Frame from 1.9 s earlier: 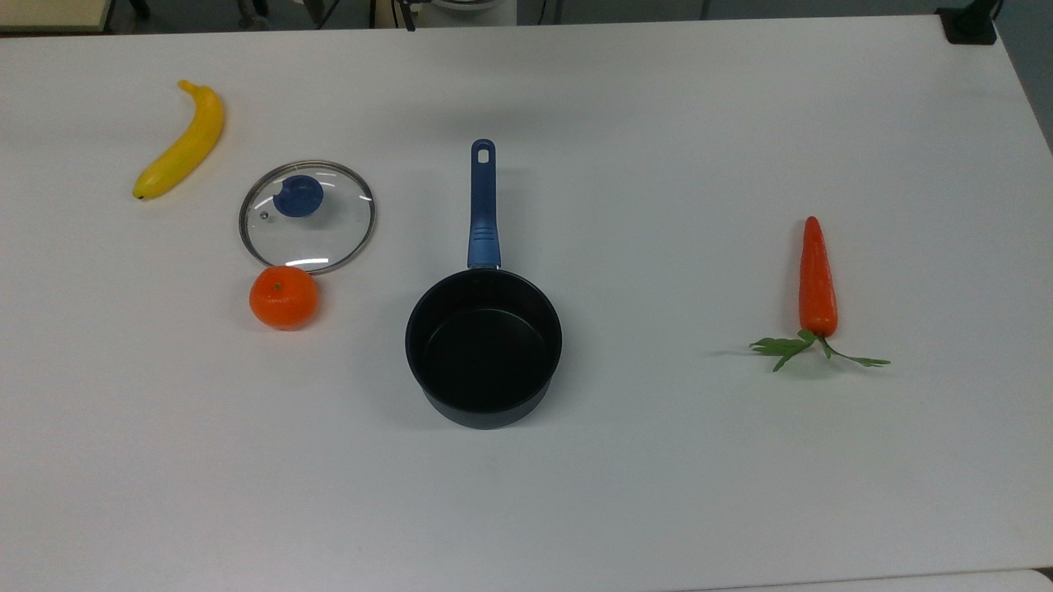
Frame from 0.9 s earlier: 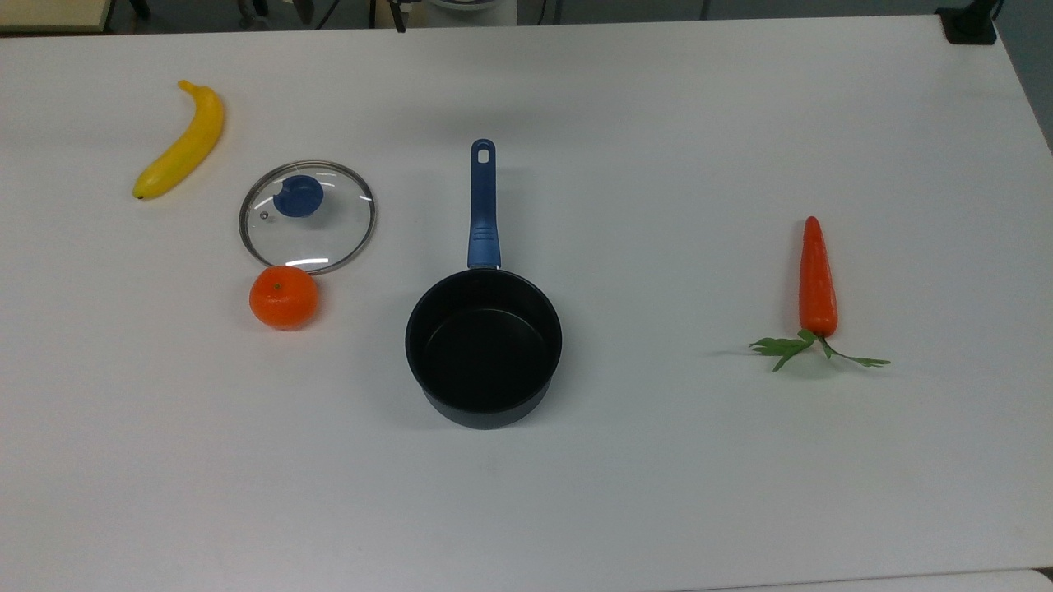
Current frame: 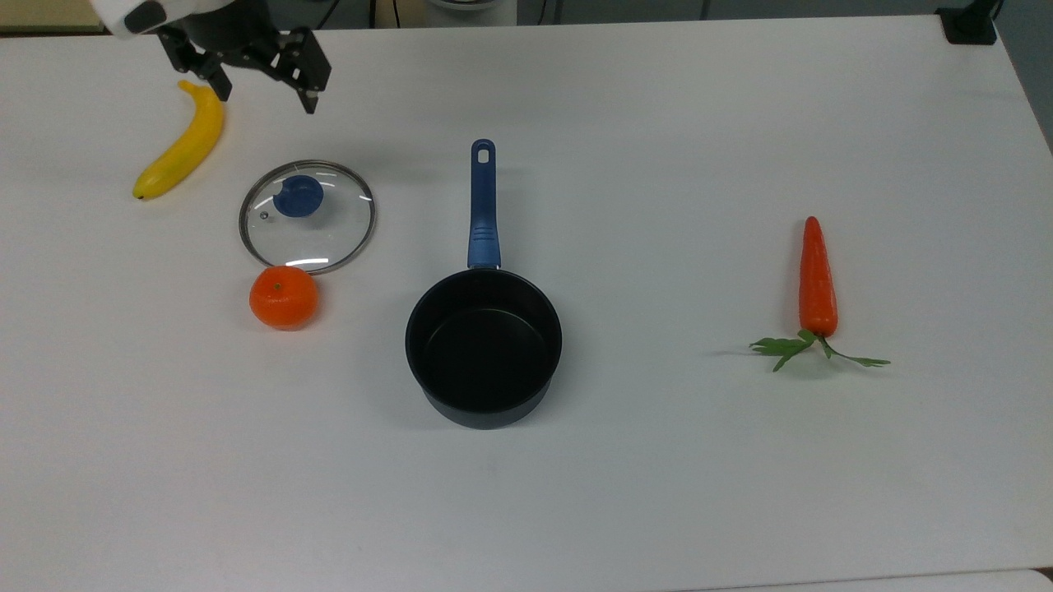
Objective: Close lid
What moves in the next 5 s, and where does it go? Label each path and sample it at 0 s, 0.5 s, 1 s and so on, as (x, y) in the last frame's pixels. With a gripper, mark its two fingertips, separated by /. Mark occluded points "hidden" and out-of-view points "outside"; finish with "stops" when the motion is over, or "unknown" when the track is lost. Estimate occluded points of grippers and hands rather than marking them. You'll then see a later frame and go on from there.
glass lid with blue knob: (308, 217) (308, 217) (308, 217) (308, 217) (308, 217) (296, 203) (275, 187) (332, 199) (421, 241) (451, 291) (470, 320)
gripper: (231, 97)/(309, 108) (222, 144)/(288, 164) (268, 195)/(326, 215) (276, 198)/(329, 216) (279, 191)/(323, 206) (269, 175)/(309, 189) (242, 155)/(284, 170) (308, 169)/(348, 191) (399, 202)/(438, 229) (431, 249)/(466, 279) (452, 279)/(486, 310)

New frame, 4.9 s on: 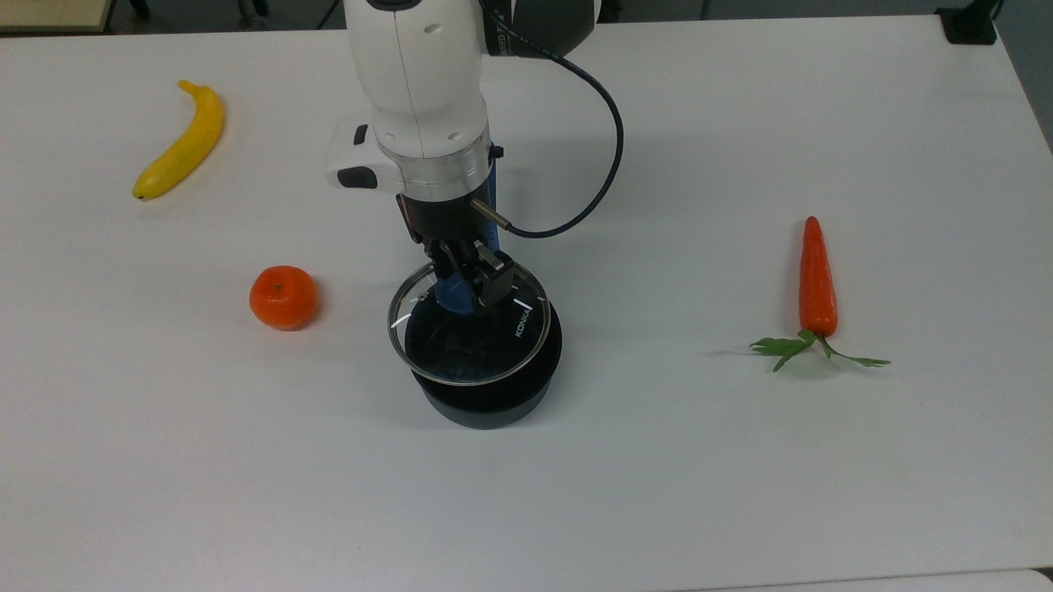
black saucepan with blue handle: (484, 327) (483, 325) (483, 321) (485, 311) stops
gripper: (449, 276)/(483, 307) (463, 286)/(498, 317) (468, 288)/(503, 318) (465, 287)/(505, 323) (469, 280)/(503, 310) (466, 270)/(503, 307) (464, 276)/(493, 307) (474, 286)/(504, 316) (480, 290)/(511, 316) (471, 289)/(502, 316) (470, 287)/(506, 318)

